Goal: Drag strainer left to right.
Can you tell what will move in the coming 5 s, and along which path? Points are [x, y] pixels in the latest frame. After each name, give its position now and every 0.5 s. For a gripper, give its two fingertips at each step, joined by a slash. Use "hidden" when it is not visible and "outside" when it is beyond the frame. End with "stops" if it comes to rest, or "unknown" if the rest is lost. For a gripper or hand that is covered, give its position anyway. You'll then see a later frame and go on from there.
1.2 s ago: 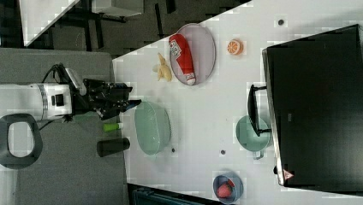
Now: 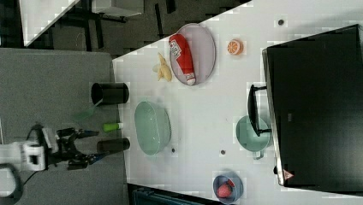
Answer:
green oval strainer: [153, 128] [153, 128] [153, 128] [153, 128] [154, 127] [156, 126] [158, 125] [167, 124] [178, 121] [189, 118] [198, 117]
robot gripper: [99, 133]/[108, 154] [118, 132]/[119, 154] [135, 121]/[139, 140] [153, 117]/[155, 136] [156, 116]/[158, 136] [159, 114]/[160, 136] [162, 113]/[164, 136] [172, 110]/[174, 134] [184, 107]/[185, 132] [195, 103]/[197, 128] [206, 101]/[208, 127]

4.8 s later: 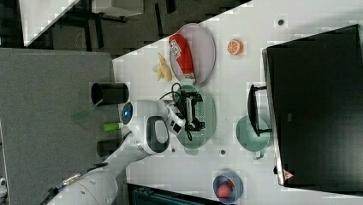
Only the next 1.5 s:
green oval strainer: [195, 117] [203, 118] [212, 119] [216, 119]
robot gripper: [202, 100]/[204, 126] [212, 101]/[214, 128] [222, 102]/[223, 129] [227, 102]/[229, 130]

